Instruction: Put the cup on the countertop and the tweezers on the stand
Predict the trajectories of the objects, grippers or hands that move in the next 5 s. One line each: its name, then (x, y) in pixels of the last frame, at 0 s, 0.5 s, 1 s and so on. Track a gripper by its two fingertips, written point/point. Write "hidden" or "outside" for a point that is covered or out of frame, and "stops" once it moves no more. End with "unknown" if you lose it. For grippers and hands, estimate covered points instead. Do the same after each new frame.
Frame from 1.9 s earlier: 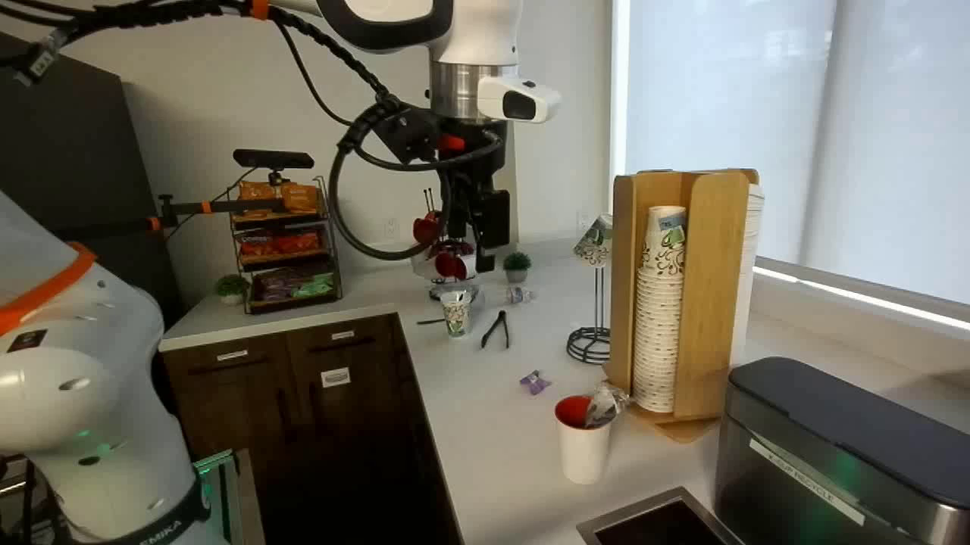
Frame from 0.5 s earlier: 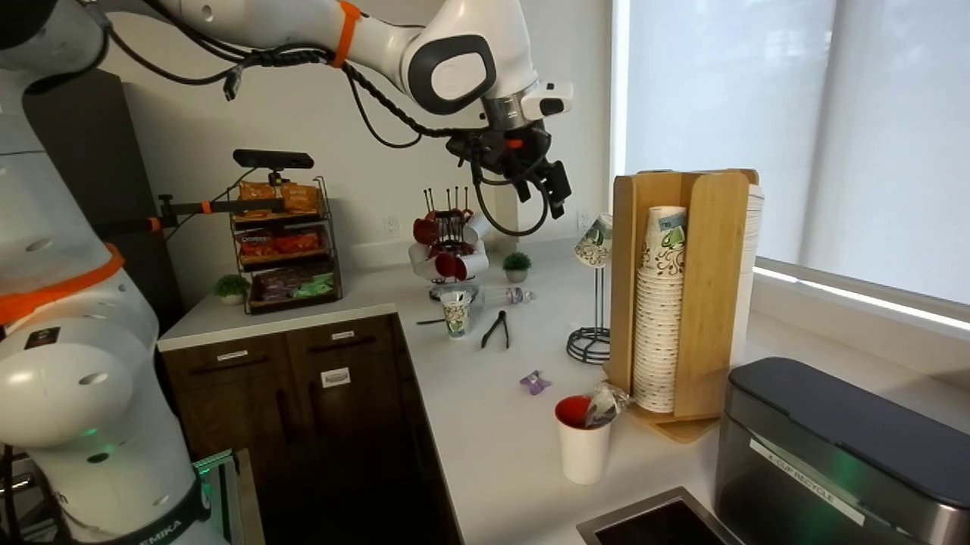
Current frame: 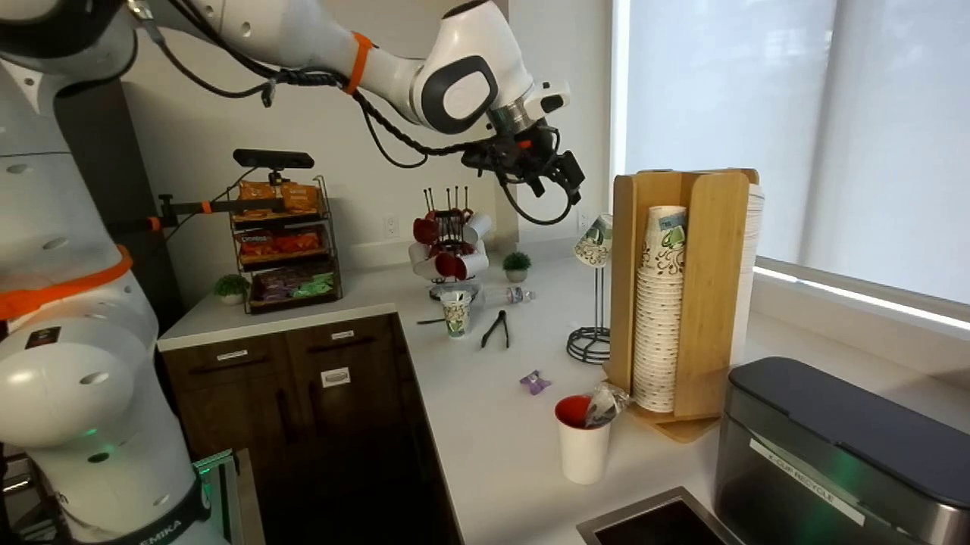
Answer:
patterned paper cup: (596, 242) (596, 242) (596, 242) (596, 242) (596, 242) (598, 242) (599, 242) (598, 233) (592, 212) (584, 191) (553, 179)
gripper: (575, 203)/(542, 196) (590, 210)/(556, 215) (602, 206)/(568, 214) (593, 209)/(558, 224) (599, 207)/(565, 225) (607, 202)/(575, 223) (611, 219)/(589, 233) (605, 211)/(601, 213) (599, 187)/(596, 189) (574, 175)/(572, 176) (546, 153)/(544, 155)

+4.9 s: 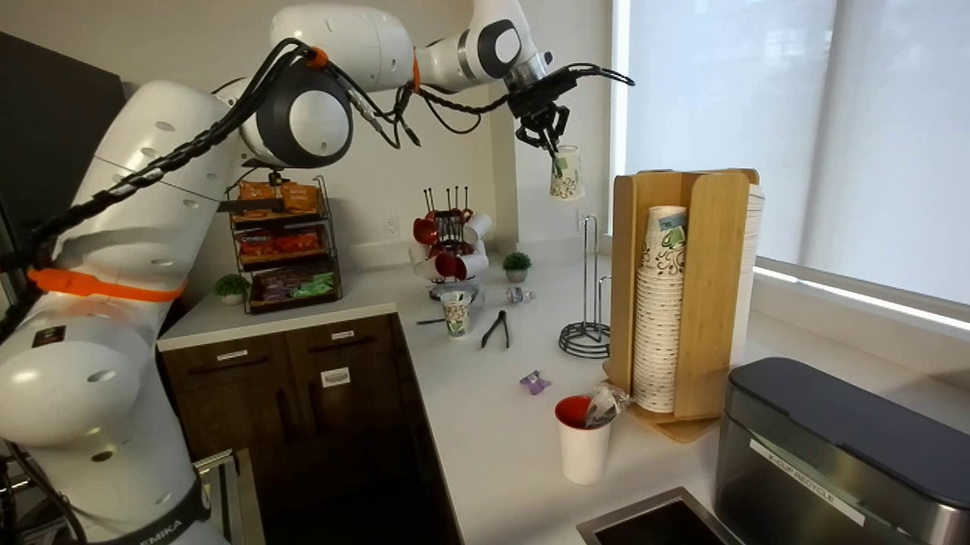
patterned paper cup: (565, 173) (520, 195) (516, 225) (516, 255) (515, 285) (525, 292) (538, 312) stops
gripper: (558, 156)/(556, 157) (516, 176)/(514, 177) (510, 217)/(508, 218) (513, 234)/(511, 235) (509, 267)/(507, 267) (517, 272)/(515, 273) (533, 294)/(531, 295) (535, 294)/(533, 295) (533, 287)/(516, 292) (518, 284)/(488, 288) (513, 295)/(481, 295)

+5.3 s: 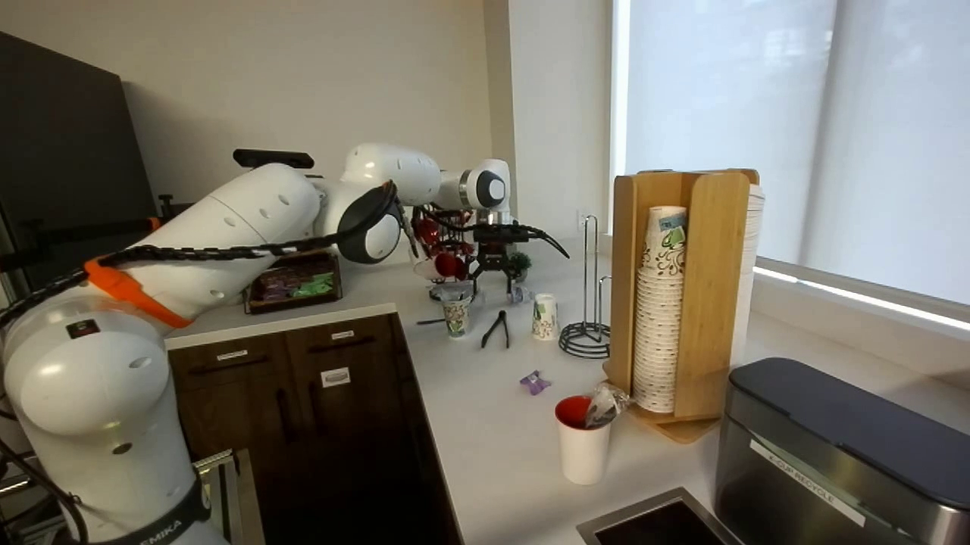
black tongs (tweezers): (497, 329) (497, 329) (497, 329) (497, 329) (498, 328) (500, 327) (504, 322) (519, 294) (537, 265) (543, 228) (548, 192)
gripper: (509, 293)/(478, 294) (514, 301)/(483, 301) (518, 321)/(488, 322) (518, 323)/(489, 323) (515, 327)/(485, 328) (511, 335)/(486, 337) (510, 334)/(501, 335) (520, 306)/(515, 307) (537, 279)/(533, 279) (545, 245)/(541, 246) (556, 206)/(551, 208)

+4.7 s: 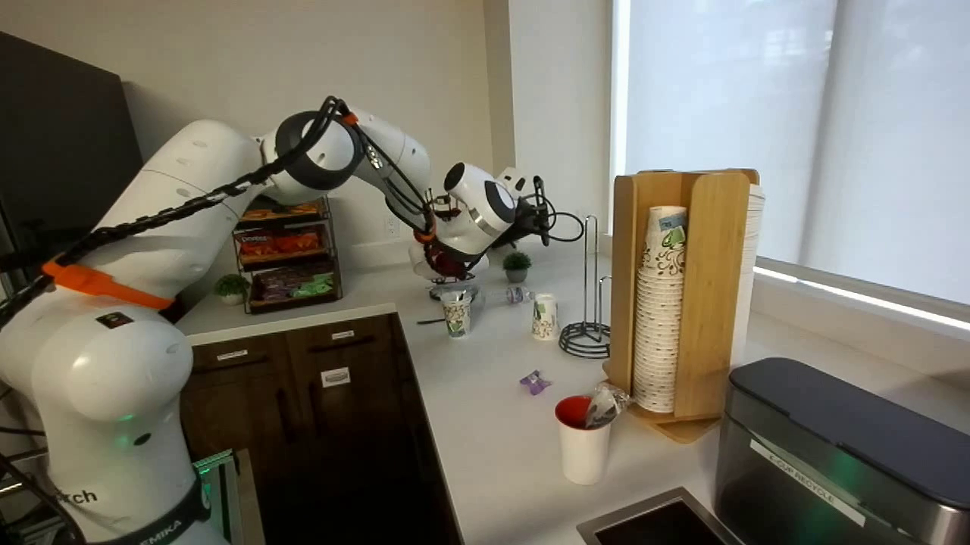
black tongs (tweezers): (543, 210) (553, 175) (553, 171) (576, 141) (570, 188) (569, 200) (569, 212) (572, 233) (576, 242) stops
gripper: (547, 226)/(542, 228) (562, 187)/(558, 189) (557, 190)/(553, 191) (580, 162)/(577, 163) (568, 210)/(565, 210) (566, 213)/(563, 214) (565, 229)/(562, 229) (568, 254)/(565, 255) (574, 265)/(571, 265) stops

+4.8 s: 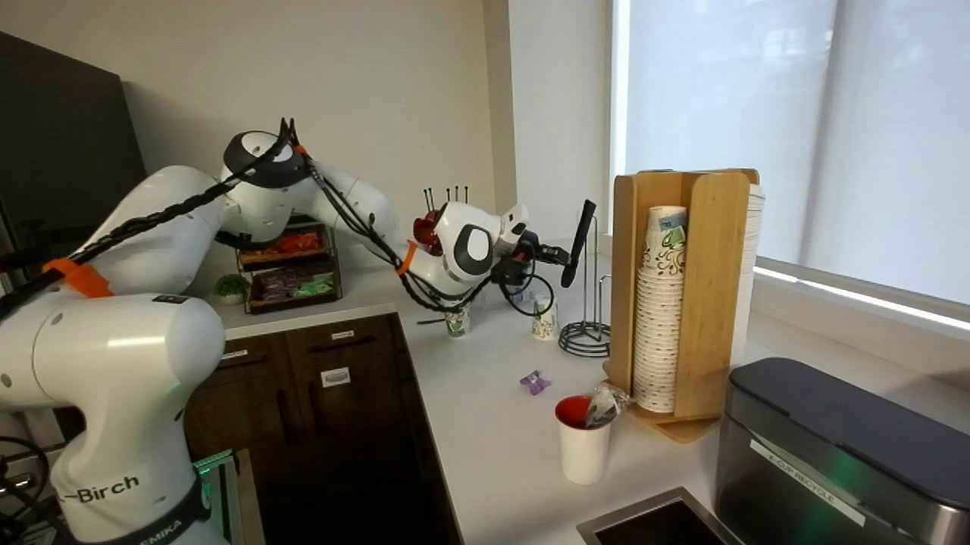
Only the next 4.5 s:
black tongs (tweezers): (577, 244) (577, 243) (578, 242) (579, 241) (580, 241) (578, 246) (560, 296) (561, 329) stops
gripper: (575, 265)/(571, 265) (573, 268)/(569, 268) (576, 258)/(573, 258) (576, 259)/(573, 258) (577, 262)/(574, 262) (579, 269)/(570, 268) (581, 271)/(563, 269) (581, 275)/(571, 273) (575, 278)/(566, 278) (555, 250)/(535, 257)

